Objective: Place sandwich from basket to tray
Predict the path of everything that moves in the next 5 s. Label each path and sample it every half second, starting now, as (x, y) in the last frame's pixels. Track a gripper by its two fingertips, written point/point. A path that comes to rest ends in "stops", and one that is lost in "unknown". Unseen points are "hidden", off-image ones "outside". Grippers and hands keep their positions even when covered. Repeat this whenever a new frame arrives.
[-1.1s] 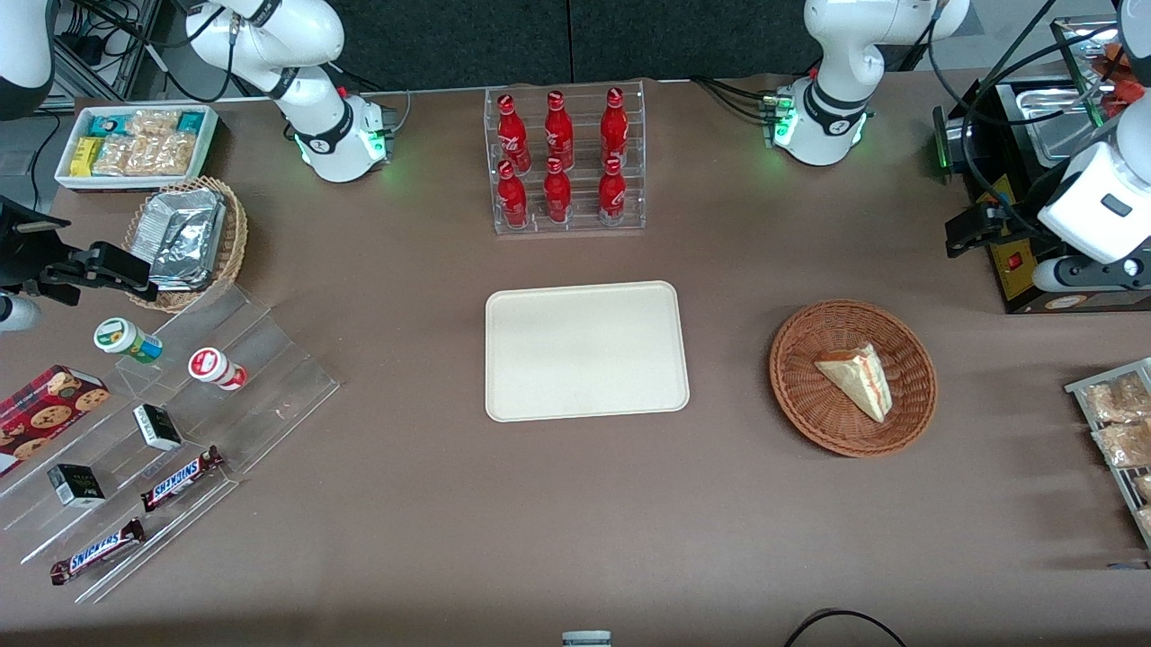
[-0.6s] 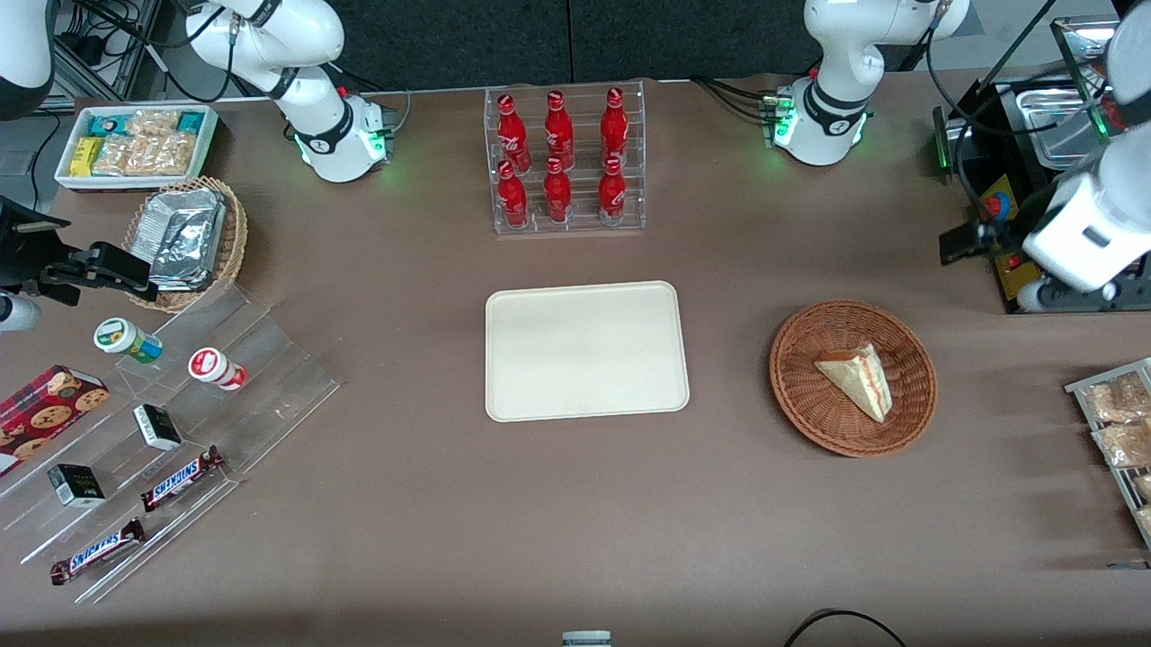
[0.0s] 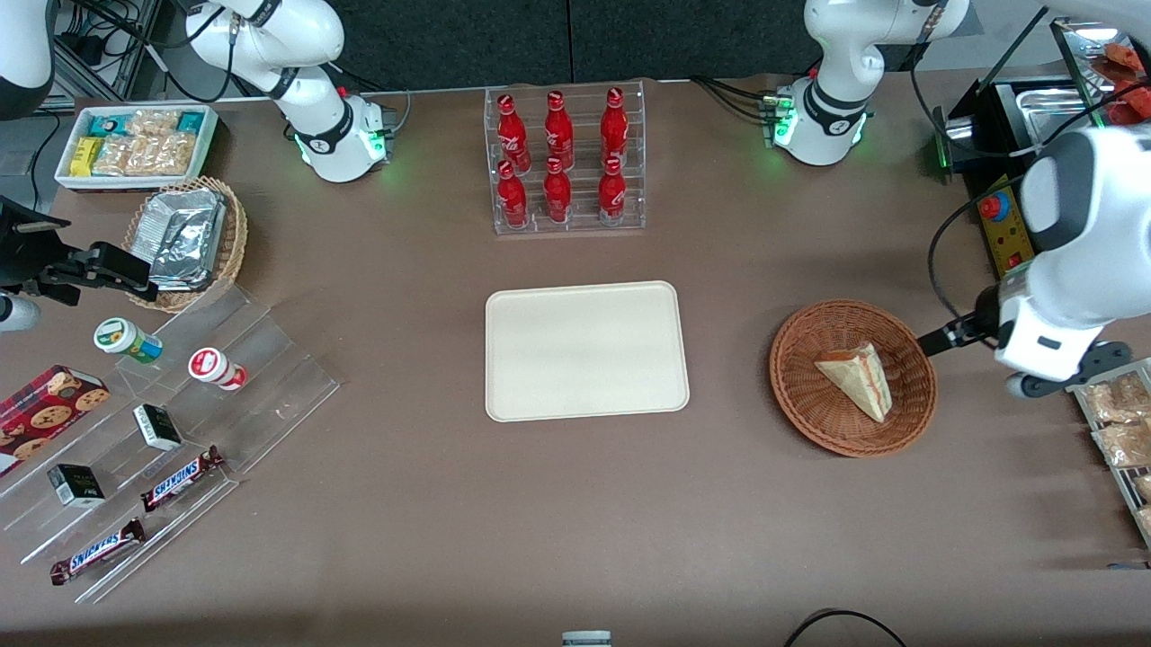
triangular sandwich: (858, 379) (858, 379) (858, 379) (858, 379) (858, 379) (859, 379) (862, 376) (833, 365) (724, 363) (665, 364) (606, 365)
gripper: (925, 348)/(981, 324) (890, 370)/(932, 339) (868, 371)/(907, 341) (863, 372)/(899, 341) (851, 379)/(886, 349) (848, 377)/(876, 352) (862, 361)/(873, 352) (834, 343)/(842, 339) (708, 321)/(717, 319) (616, 331)/(624, 329) (589, 338)/(596, 337)

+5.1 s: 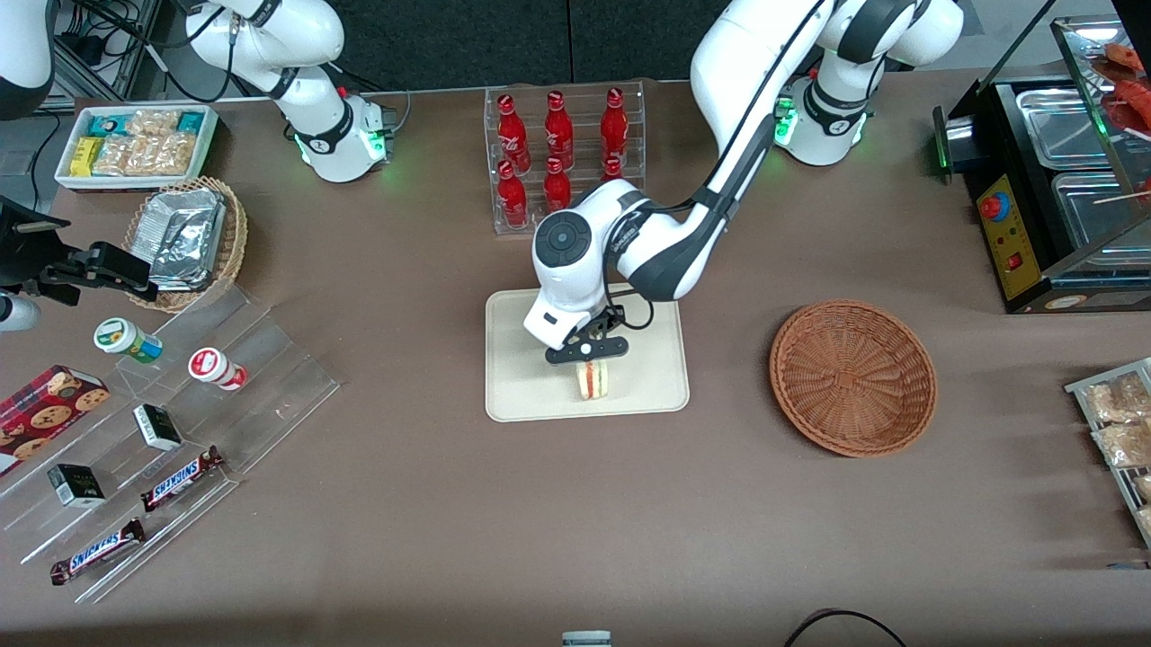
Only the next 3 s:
gripper: (586, 338)/(593, 337) (581, 333)/(588, 332) (563, 331)/(598, 327) (614, 341)/(670, 325) (729, 332)/(791, 311) (832, 310)/(902, 294) (928, 258)/(1004, 254)

